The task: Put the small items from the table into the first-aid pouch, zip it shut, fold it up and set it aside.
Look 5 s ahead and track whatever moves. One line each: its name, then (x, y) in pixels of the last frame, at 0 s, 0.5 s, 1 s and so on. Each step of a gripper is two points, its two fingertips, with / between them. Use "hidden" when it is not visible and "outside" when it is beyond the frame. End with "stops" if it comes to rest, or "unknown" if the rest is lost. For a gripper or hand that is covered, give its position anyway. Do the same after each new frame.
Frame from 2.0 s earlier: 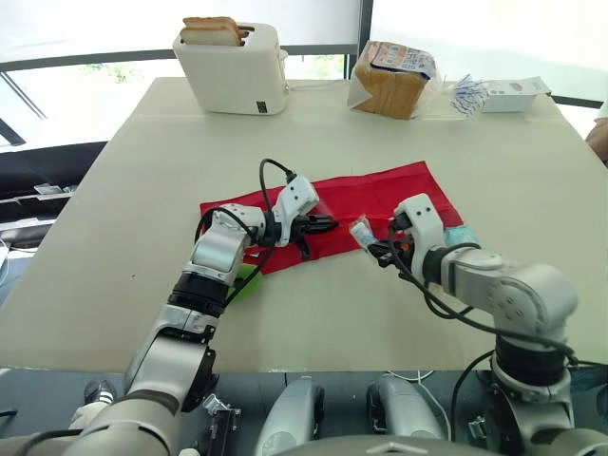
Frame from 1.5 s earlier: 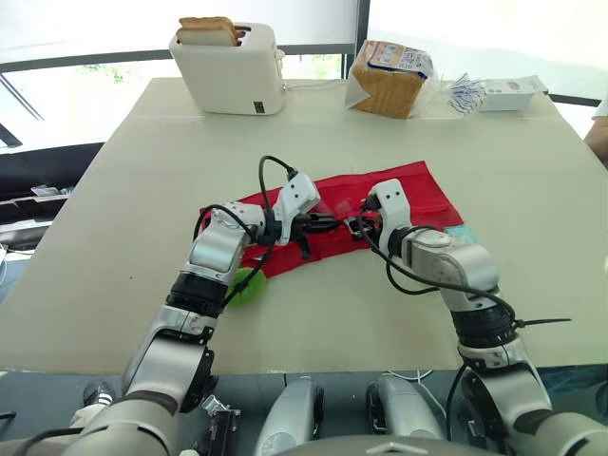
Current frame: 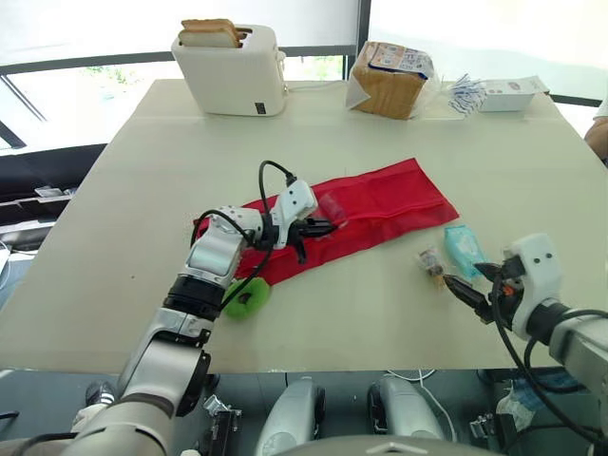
red first-aid pouch: (326, 220) (327, 220) (327, 220) (329, 220) (334, 220) (330, 224) (321, 231) (315, 235) (314, 238) (310, 240) (304, 233)
small white and blue roll: (333, 210) (333, 210) (333, 210) (336, 210) (341, 208) (336, 208) (328, 211) (326, 212) (322, 214) (308, 216) (298, 211)
small brown wrapped item: (433, 267) (436, 268) (442, 272) (429, 263) (371, 230) (358, 217) (348, 212) (344, 208) (340, 211) (327, 214) hidden
green ring zipper pull: (246, 297) (247, 296) (248, 296) (251, 296) (256, 297) (258, 304) (264, 316) (271, 322) (262, 323) (246, 326) (229, 309)
left gripper: (332, 222)/(337, 227) (333, 221)/(339, 226) (334, 221)/(340, 226) (338, 221)/(344, 225) (344, 221)/(349, 226) (343, 226)/(349, 230) (340, 229)/(345, 233) (338, 227)/(343, 232) (329, 228)/(335, 233) (314, 234)/(319, 240) (330, 231)/(334, 236)
right gripper: (443, 276)/(474, 265) (427, 286)/(459, 276) (441, 283)/(452, 277) (430, 277)/(441, 270) (372, 240)/(382, 234) (359, 227)/(368, 221) (349, 223)/(359, 216) (354, 224)/(365, 218) (379, 242)/(395, 228) (404, 259)/(428, 228) (432, 268)/(462, 230)

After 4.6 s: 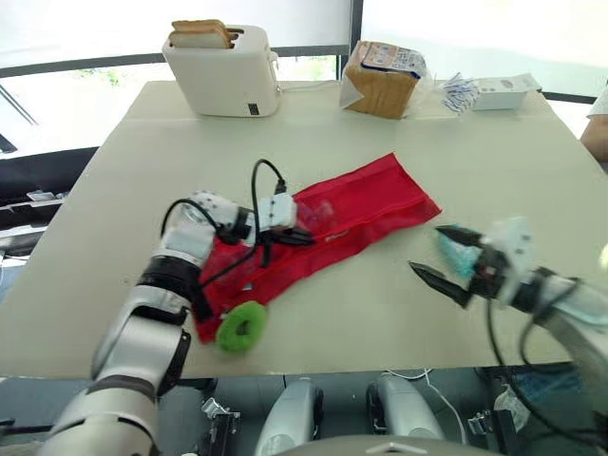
red first-aid pouch: (310, 240) (303, 232) (295, 223) (291, 216) (297, 218) (303, 220) (308, 220) (311, 221) (314, 221) (312, 226) (311, 231)
small white and blue roll: (306, 217) (296, 210) (287, 204) (280, 199) (285, 201) (290, 203) (295, 204) (298, 204) (298, 205) hidden hidden
light blue packet: (460, 250) (466, 253) (472, 255) (477, 257) (475, 256) (473, 256) (477, 253) (465, 253) (425, 244) (410, 222) (403, 212)
green ring zipper pull: (242, 327) (226, 305) (210, 283) (198, 266) (200, 269) (202, 273) (206, 273) (208, 273) (207, 275) (205, 280) (203, 289)
left gripper: (311, 235)/(315, 241) (335, 230)/(338, 235) (359, 225)/(361, 229) (379, 221)/(380, 224) (385, 217)/(388, 221) (391, 214)/(395, 218) (395, 216)/(398, 221) (399, 217)/(403, 221) (406, 219)/(411, 224) (404, 221)/(408, 227) (401, 224)/(405, 230)
right gripper: (409, 262)/(435, 228) (438, 270)/(469, 231) (467, 278)/(503, 234) (491, 285)/(531, 240) (497, 288)/(538, 257) (503, 292)/(545, 274) (477, 271)/(507, 259) (462, 268)/(481, 259) (425, 258)/(440, 244) (405, 235)/(417, 220) (404, 247)/(429, 232)

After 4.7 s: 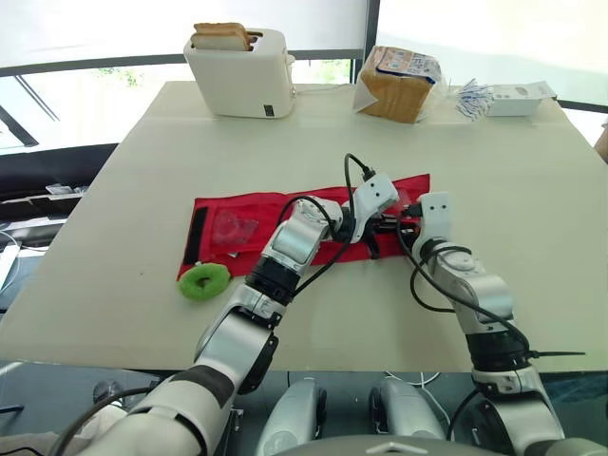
red first-aid pouch: (310, 228) (312, 234) (314, 235) (314, 235) (367, 239) (438, 251) (451, 254) (450, 254) (450, 253) (454, 251) (457, 249)
small white and blue roll: hidden hidden hidden (300, 224) (344, 227) (408, 236) (424, 238) (426, 238) (425, 237) (427, 235) (428, 232)
small brown wrapped item: hidden hidden hidden (317, 221) (360, 225) (425, 234) (442, 237) (444, 237) (443, 236) (445, 234) (446, 232)
light blue packet: (406, 211) (401, 213) (401, 215) (401, 215) (446, 222) (517, 242) (534, 250) stops
green ring zipper pull: (204, 282) (201, 294) (202, 294) hidden (231, 287) (285, 282) (300, 280) (302, 278) (305, 276) (324, 276) (343, 277)
left gripper: (402, 221)/(407, 227) (400, 226)/(404, 232) (354, 222)/(367, 252) (300, 242)/(309, 287) (313, 232)/(323, 279) (337, 226)/(343, 272) (328, 230)/(330, 255) (320, 231)/(320, 236) (343, 219)/(343, 223) (345, 213)/(345, 217) (348, 207)/(348, 211)
right gripper: (398, 226)/(410, 211) (408, 260)/(442, 246) (437, 230)/(469, 228) (420, 233)/(427, 230) (479, 243)/(480, 238) (553, 267)/(554, 262) (510, 276)/(527, 244) (450, 282)/(481, 222) (429, 293)/(457, 237) (392, 298)/(416, 256) (356, 303)/(375, 274)

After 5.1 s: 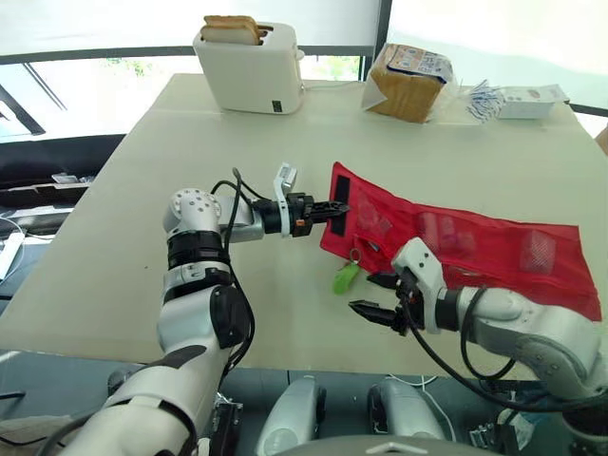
red first-aid pouch: (458, 249) (457, 248) (458, 247) (454, 250) (422, 243) (403, 240) (389, 237) (378, 235) (376, 235) stops
small white and blue roll: (428, 232) (426, 231) (426, 231) (432, 235) (399, 228) (381, 225) (369, 223) (360, 222) stops
small brown wrapped item: (447, 232) (444, 231) (444, 231) (449, 235) (417, 228) (399, 224) (387, 222) (377, 220) (375, 220) stops
light blue packet: (538, 252) (535, 250) (535, 249) (540, 251) (513, 247) (495, 241) (480, 234) (468, 229) (466, 226) (463, 224) (461, 223)
green ring zipper pull: (347, 277) (343, 273) (357, 275) (439, 287) (568, 283) (578, 282) (557, 283) (539, 283) (537, 281) (535, 276) (510, 268)
left gripper: (349, 206)/(349, 210) (349, 206)/(349, 210) (350, 205)/(350, 209) (335, 222)/(335, 226) (303, 221)/(303, 225) (288, 201)/(296, 207) (278, 178)/(296, 188) (283, 170)/(305, 188) (350, 222)/(354, 266) (361, 228)/(365, 277) (350, 224)/(359, 269)
right gripper: (349, 304)/(367, 277) (334, 284)/(346, 272) (351, 283)/(359, 278) (446, 299)/(455, 295) outside outside outside (524, 273)/(556, 261) (474, 282)/(484, 279) (474, 263)/(480, 261) (467, 252)/(472, 249)

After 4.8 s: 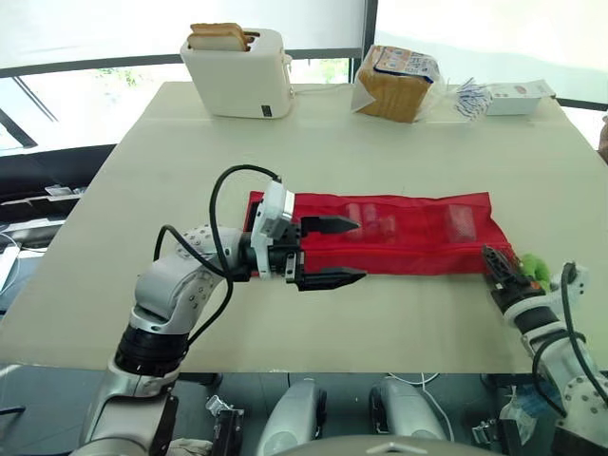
red first-aid pouch: (372, 234) (369, 235) (366, 237) (366, 237) (365, 238) (363, 238) (362, 238) (365, 238) (368, 244) (369, 249) (369, 250)
small white and blue roll: (353, 221) (366, 223) (378, 226) (381, 226) (379, 226) (378, 225) (377, 224) (380, 225) (381, 228) (382, 231) (383, 232)
green ring zipper pull: (534, 273) (475, 262) (416, 252) (405, 258) (405, 261) (394, 272) (377, 291) (379, 291) (385, 295) (390, 298) (394, 300)
left gripper: (360, 225)/(367, 273) (336, 223)/(348, 264) (312, 220)/(329, 255) (295, 223)/(314, 249) (297, 226)/(311, 257) (295, 231)/(307, 263) (285, 235)/(299, 262) (278, 250)/(286, 261) (289, 271)/(290, 276) (294, 286)/(295, 291) (300, 294)/(301, 299)
right gripper: (483, 248)/(487, 245) (444, 259)/(449, 256) (405, 270)/(411, 267) (391, 299)/(404, 276) (404, 272)/(417, 239) (402, 263)/(409, 228) (386, 289)/(385, 250) (401, 277)/(409, 240) (410, 265)/(422, 229) (408, 259)/(420, 222) (400, 259)/(411, 219)

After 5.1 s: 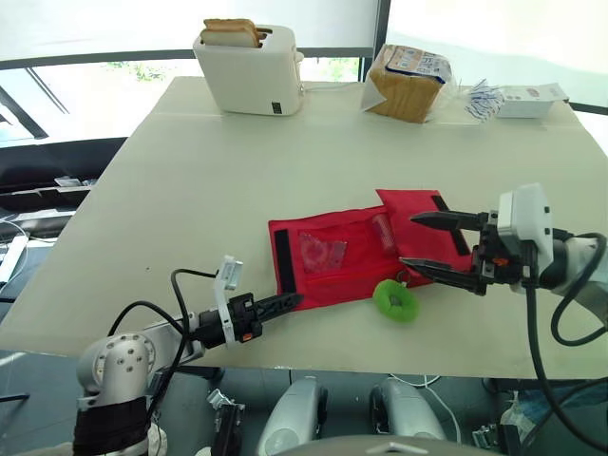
red first-aid pouch: (369, 251) (358, 231) (360, 216) (382, 210) (393, 214) (398, 219) (401, 223) (398, 224) (391, 225) (386, 227) (382, 229)
small white and blue roll: (384, 233) (372, 222) (362, 218) hidden hidden hidden hidden hidden hidden hidden hidden
green ring zipper pull: (395, 300) (385, 294) (379, 287) (377, 288) (384, 291) (390, 294) (394, 296) (391, 296) (387, 293) stops
left gripper: (301, 295)/(302, 300) (279, 247)/(280, 252) (311, 209)/(311, 213) (378, 201)/(378, 206) (413, 219)/(413, 223) (433, 226)/(433, 230) (447, 229)/(447, 234) (436, 225)/(441, 234) (369, 208)/(379, 228) (336, 204)/(348, 232) (315, 204)/(328, 240)
right gripper: (399, 259)/(409, 219) (400, 235)/(409, 211) (385, 222)/(390, 217) (392, 235)/(397, 230) (436, 258)/(440, 253) (458, 244)/(463, 239) (471, 202)/(475, 197) (428, 181)/(433, 176) (411, 201)/(416, 196) (406, 219)/(409, 214) (401, 235)/(404, 231)

